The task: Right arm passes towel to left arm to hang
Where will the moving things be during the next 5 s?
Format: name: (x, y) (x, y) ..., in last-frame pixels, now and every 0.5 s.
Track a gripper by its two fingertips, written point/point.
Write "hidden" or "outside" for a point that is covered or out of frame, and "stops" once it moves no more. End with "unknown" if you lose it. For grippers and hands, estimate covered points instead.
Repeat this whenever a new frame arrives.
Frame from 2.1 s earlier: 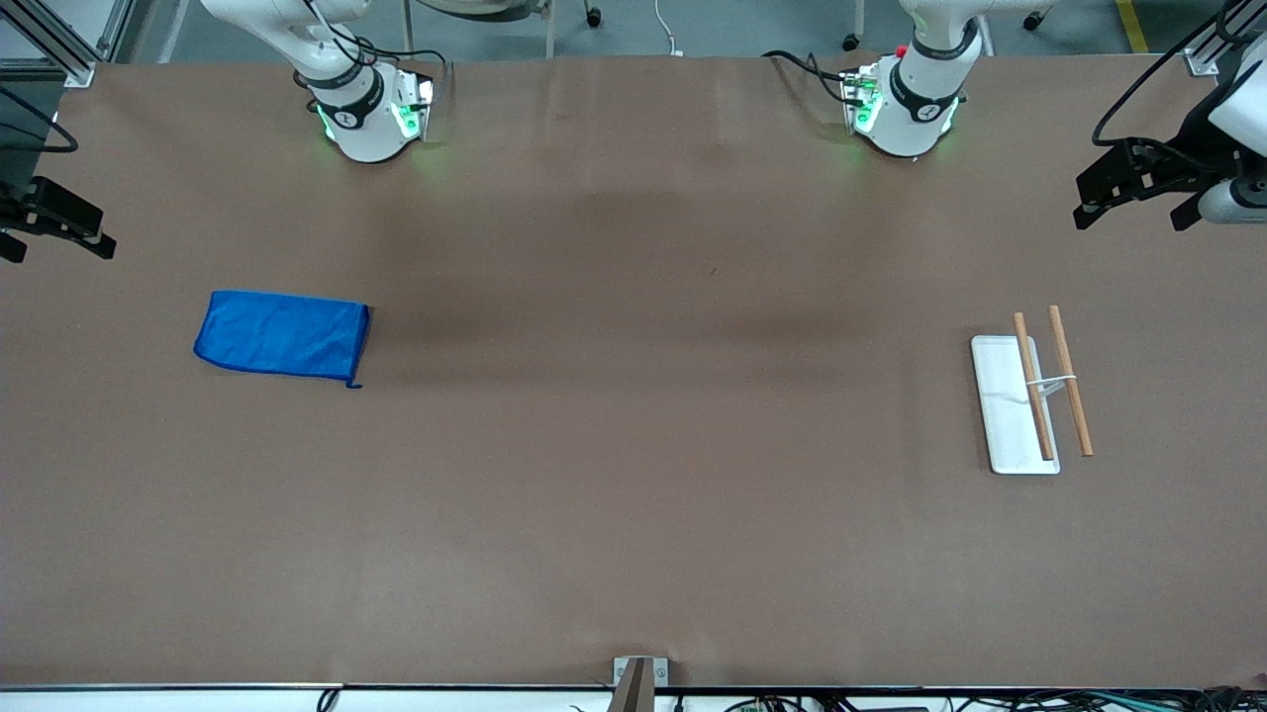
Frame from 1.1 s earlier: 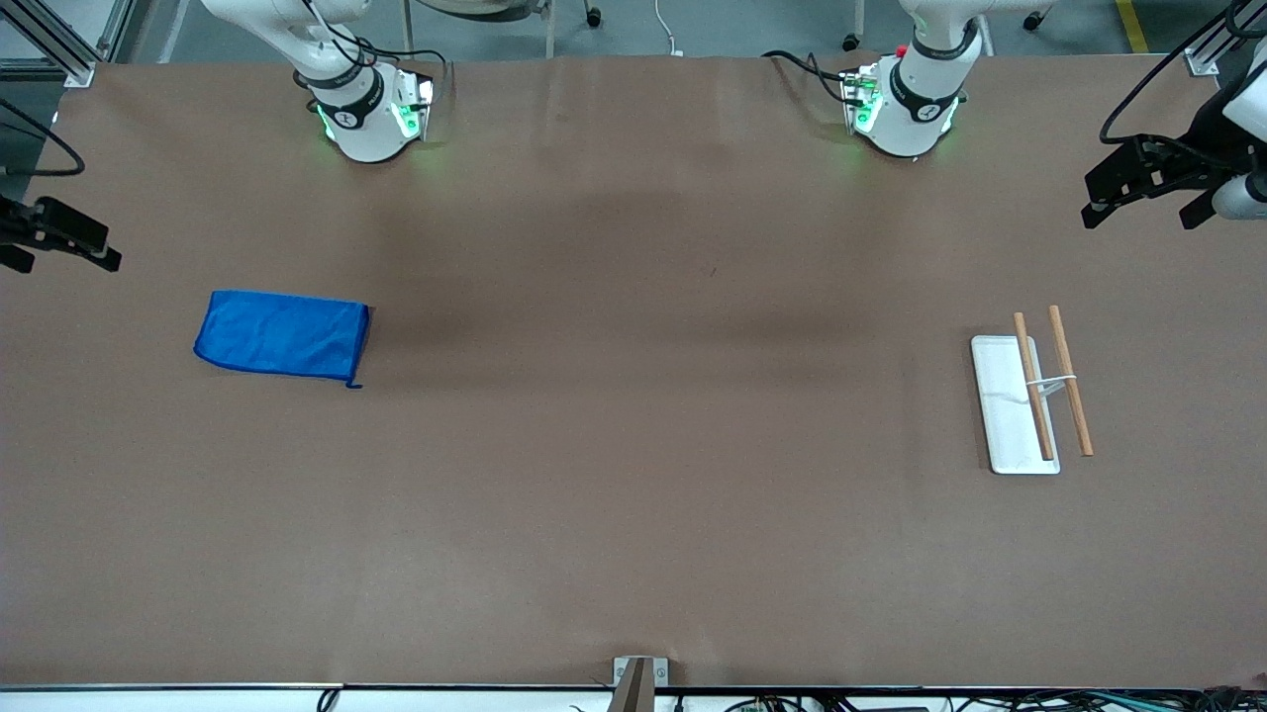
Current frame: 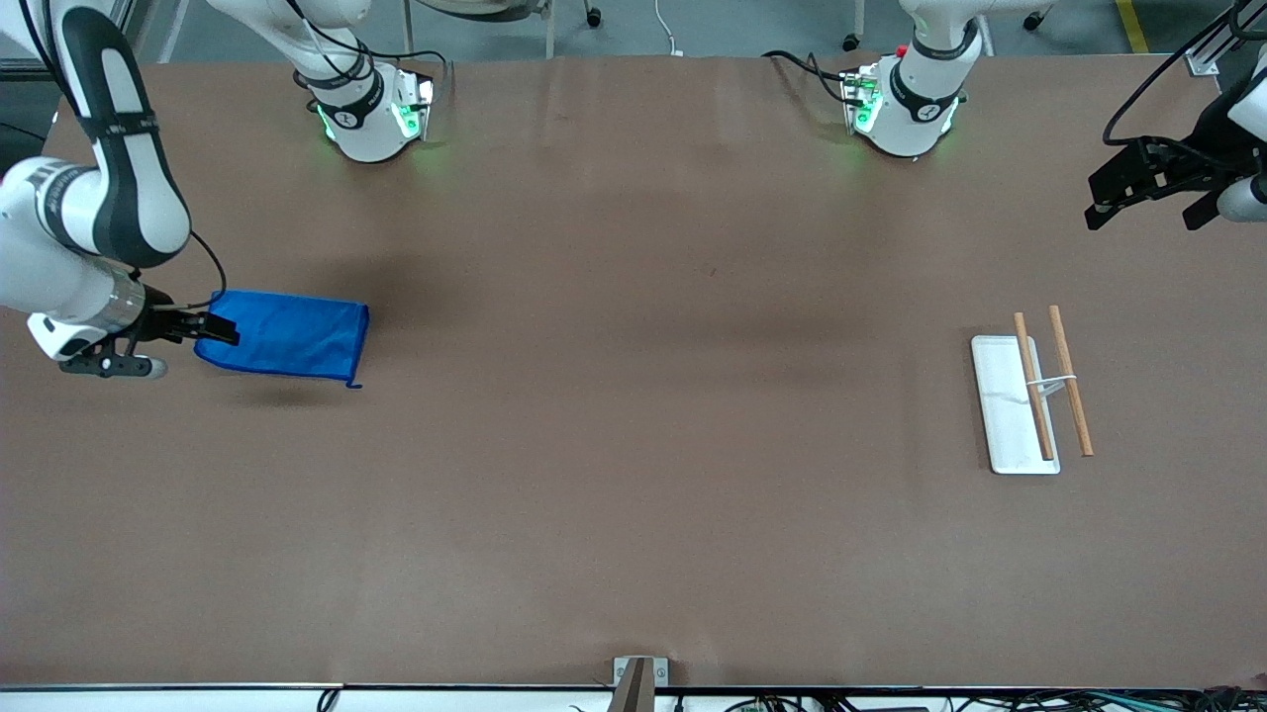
blue towel: (283, 334) (283, 334) (283, 334) (281, 337) (282, 346) (272, 356) (283, 364) (359, 360) (451, 343) (562, 319) (610, 311)
robot's left gripper: (1091, 224)/(1182, 224) (1079, 229)/(1168, 230) (1068, 237)/(1156, 239) (1059, 241)/(1146, 244) (1057, 248)/(1144, 251) (1027, 253)/(1112, 260) (894, 261)/(966, 283) (792, 277)/(838, 315) (721, 315)/(733, 352) (679, 306)/(668, 340) (692, 293)/(671, 309)
robot's right gripper: (180, 337)/(232, 339) (220, 341)/(267, 343) (239, 332)/(282, 335) (250, 334)/(275, 336) (257, 341)/(264, 342) (243, 353)/(251, 353) (248, 351)/(255, 351) (346, 347)/(352, 346) (443, 324)/(447, 321) (558, 303)/(561, 299) (611, 294)/(613, 290)

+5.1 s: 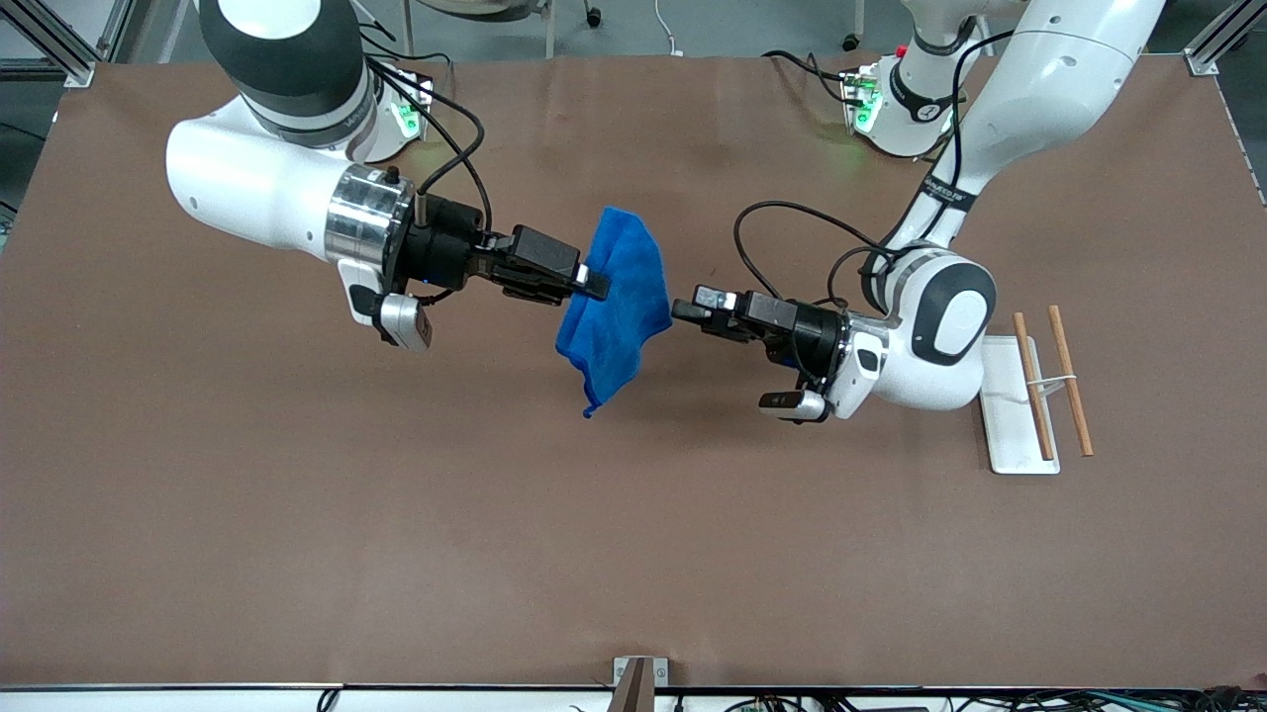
blue towel: (616, 311) (620, 313) (624, 315) (629, 318) (638, 329) (752, 365) (731, 386) (876, 399) (962, 379) (1009, 369) (1046, 365)
robot's left gripper: (693, 295)/(673, 306) (689, 300)/(668, 300) (654, 293)/(641, 291) (651, 300)/(651, 300) (675, 319)/(674, 319) (726, 343)/(725, 342) (768, 360)/(769, 360) (875, 371)/(876, 371) (1007, 359)/(1008, 358) (1063, 348)/(1064, 347) (1106, 346)/(1107, 345)
robot's right gripper: (612, 293)/(615, 290) (623, 294)/(626, 291) (622, 297)/(625, 294) (622, 298)/(625, 295) (622, 301)/(625, 297) (578, 329)/(593, 313) (462, 370)/(491, 358) (315, 388)/(366, 381) (179, 388)/(244, 387) (101, 357)/(168, 361) (66, 297)/(136, 301)

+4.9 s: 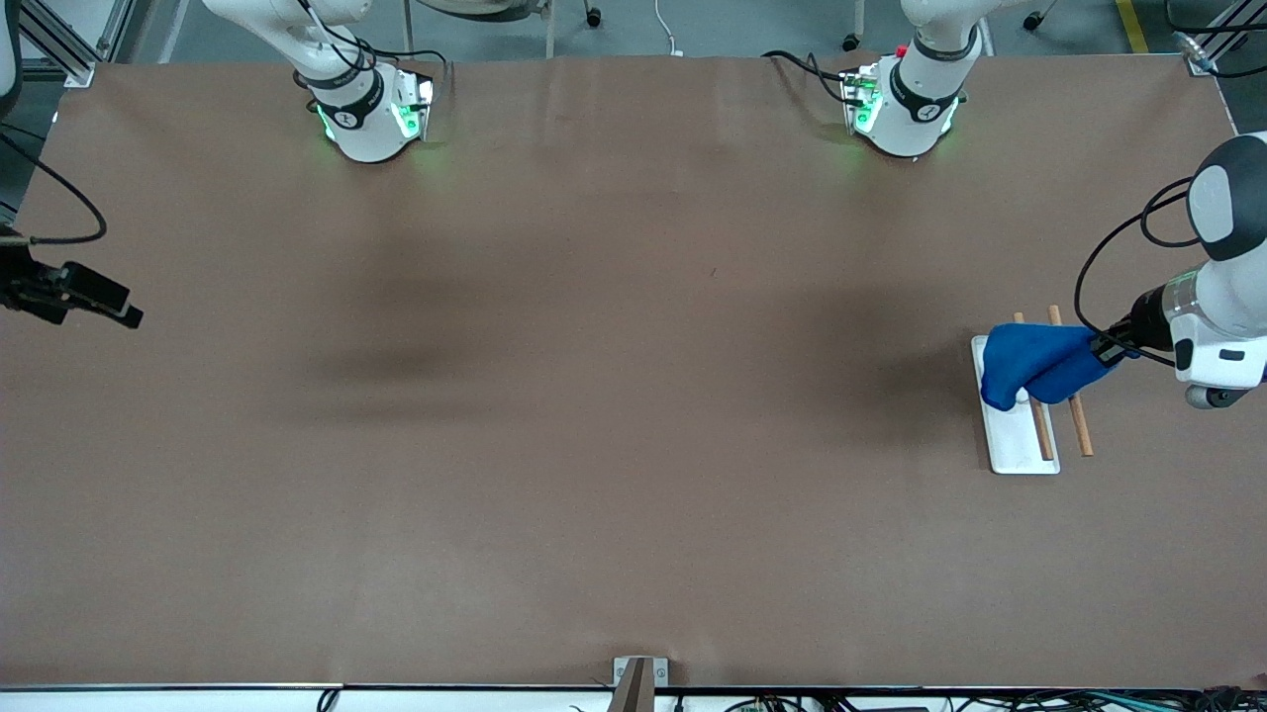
robot's left gripper: (1095, 345)/(1096, 344) (1124, 354)/(1126, 353) (1105, 364)/(1106, 363) (1107, 367)/(1109, 367) (1132, 354)/(1133, 353) (1146, 343)/(1148, 342) (1145, 344)/(1149, 343) (1152, 347)/(1156, 345) (1142, 356)/(1173, 340) (1170, 359)/(1236, 336) (1210, 335)/outside
robot's right gripper: (67, 316)/(136, 320) (55, 264)/(127, 265) (29, 269)/(105, 271) stops

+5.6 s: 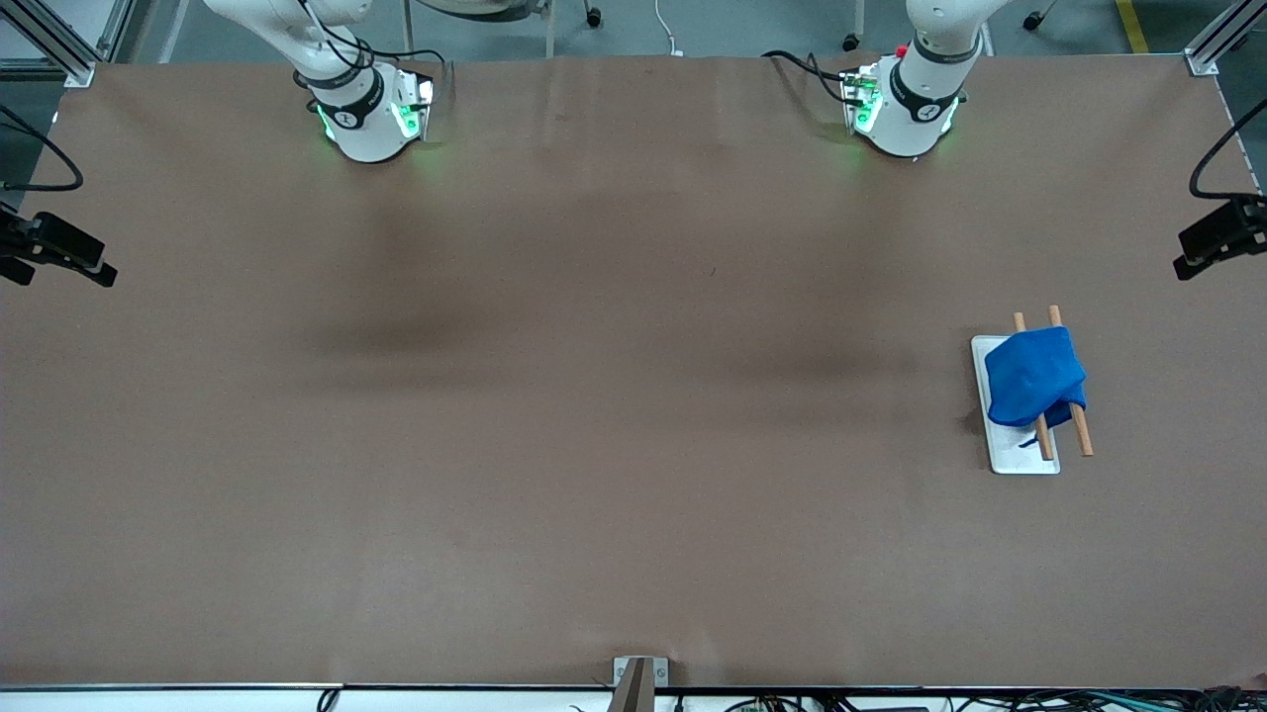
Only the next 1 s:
robot's left gripper: (1183, 274)/outside (1124, 249)/(1218, 249) (1059, 202)/(1147, 204)

